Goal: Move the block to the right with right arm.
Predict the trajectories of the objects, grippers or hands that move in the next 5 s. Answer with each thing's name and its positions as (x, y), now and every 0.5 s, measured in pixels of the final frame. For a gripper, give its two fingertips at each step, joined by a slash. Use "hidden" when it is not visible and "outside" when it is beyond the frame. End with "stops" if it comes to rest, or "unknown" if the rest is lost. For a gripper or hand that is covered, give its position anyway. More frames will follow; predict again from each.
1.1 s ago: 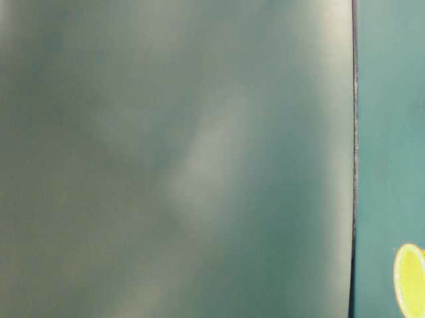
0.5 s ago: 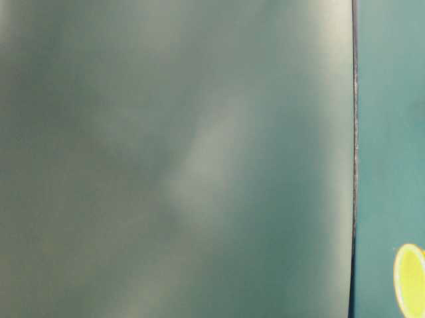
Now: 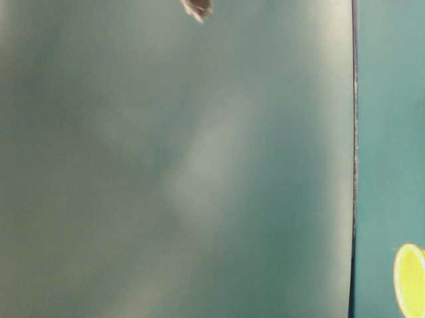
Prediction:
orange block: hidden hidden hidden hidden hidden (376, 52) (335, 22) hidden hidden hidden hidden
black robot gripper: (201, 22)/(210, 15) (299, 67)/(310, 57) (400, 86)/(418, 75) (424, 84)/(424, 63) (424, 76)/(424, 64) (402, 60)/(411, 54) (339, 18)/(354, 16) outside outside outside outside

